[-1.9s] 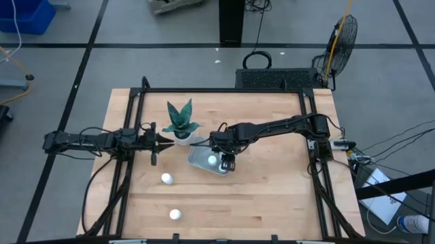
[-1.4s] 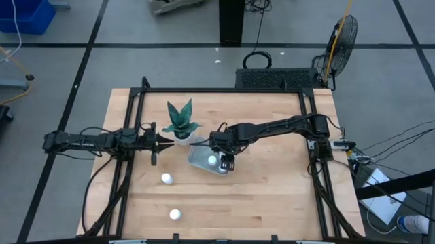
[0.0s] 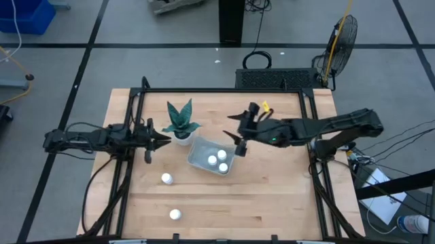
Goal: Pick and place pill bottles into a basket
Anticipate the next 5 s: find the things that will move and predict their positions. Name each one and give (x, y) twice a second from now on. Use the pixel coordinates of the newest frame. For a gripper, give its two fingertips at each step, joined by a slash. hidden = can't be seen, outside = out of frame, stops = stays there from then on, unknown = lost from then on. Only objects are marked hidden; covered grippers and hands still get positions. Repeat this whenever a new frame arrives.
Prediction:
robot's left gripper: (171, 139)/(171, 142) (166, 140)/(167, 142) (156, 163)/(156, 164) (148, 164)/(149, 172) (163, 169)/(163, 180) (166, 166)/(166, 178) (166, 172)/(166, 184) (166, 171)/(166, 184) (161, 172)/(161, 184) (164, 173)/(164, 185) (168, 174)/(167, 186)
robot's right gripper: (224, 129)/(228, 117) (236, 115)/(242, 104) stops

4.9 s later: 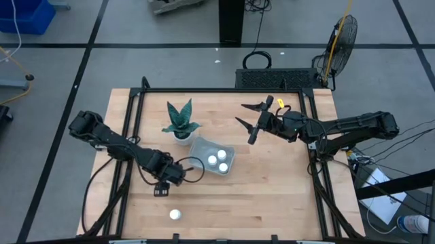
robot's left gripper: (167, 174)/(166, 186) (169, 172)/(168, 184) (170, 174)/(169, 181) (167, 172)/(166, 179) (175, 157)/(174, 164) (189, 139)/(188, 147) (201, 138)/(199, 145) (203, 144)/(200, 150) stops

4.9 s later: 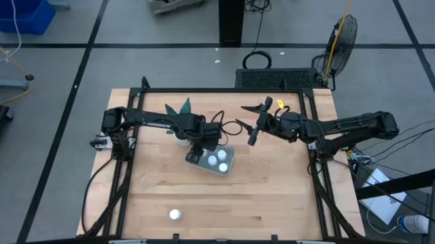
robot's left gripper: (205, 146)/(203, 152) (205, 145)/(203, 151) (203, 145)/(200, 151) (204, 141)/(200, 152) (212, 139)/(209, 151) (200, 155)/(196, 169) (177, 185)/(174, 199) (179, 207)/(175, 221) (178, 210)/(176, 225) (179, 216)/(176, 232) (177, 208)/(174, 223)

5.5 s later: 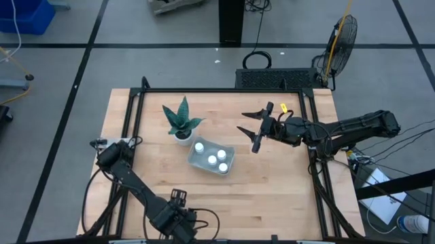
robot's left gripper: (179, 209)/(175, 223) (175, 208)/(172, 223) (178, 210)/(173, 224) (176, 209)/(172, 223) (175, 212)/(173, 220) (181, 197)/(178, 204) (191, 159)/(189, 166) (196, 148)/(194, 155) (198, 153)/(196, 160) (199, 156)/(196, 162) (200, 158)/(198, 164)

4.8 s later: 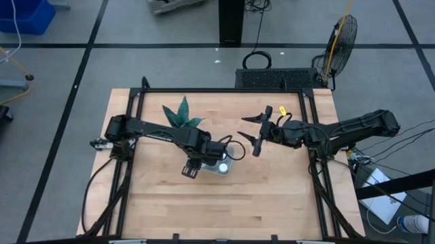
robot's left gripper: (200, 157)/(197, 164) (194, 161)/(191, 167) (196, 163)/(193, 169) (198, 160)/(193, 171) (198, 161)/(193, 172) (203, 152)/(199, 166) (183, 124)/(183, 141) (157, 117)/(160, 132) (155, 122)/(159, 135) (158, 125)/(161, 137) (168, 147)/(167, 160)
robot's right gripper: (238, 131)/(242, 119) (238, 131)/(242, 119) (238, 130)/(242, 118) (238, 130)/(242, 118) (238, 128)/(243, 116) (238, 127)/(243, 115) (254, 123)/(259, 111) (284, 117)/(288, 105) (295, 124)/(297, 111) (295, 124)/(297, 112) (289, 136)/(290, 124)

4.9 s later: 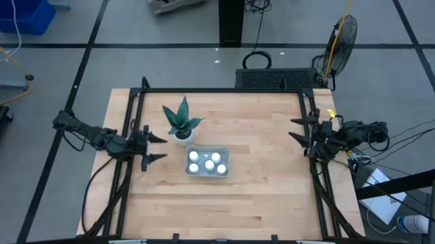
robot's left gripper: (168, 142)/(168, 155) (168, 149)/(165, 162) (168, 154)/(164, 167) (171, 157)/(167, 169) (172, 144)/(171, 157) (172, 133)/(173, 146) (173, 139)/(172, 151) (174, 139)/(172, 151) (174, 138)/(172, 151) (174, 138)/(172, 151) (173, 133)/(174, 146)
robot's right gripper: (289, 132)/(291, 120) (282, 141)/(283, 130) (277, 152)/(275, 141) (277, 152)/(276, 141) (277, 154)/(275, 143) (277, 154)/(275, 143) (275, 144)/(276, 134) (272, 153)/(271, 142) (272, 153)/(270, 143) (270, 139)/(271, 129) (270, 139)/(271, 129)

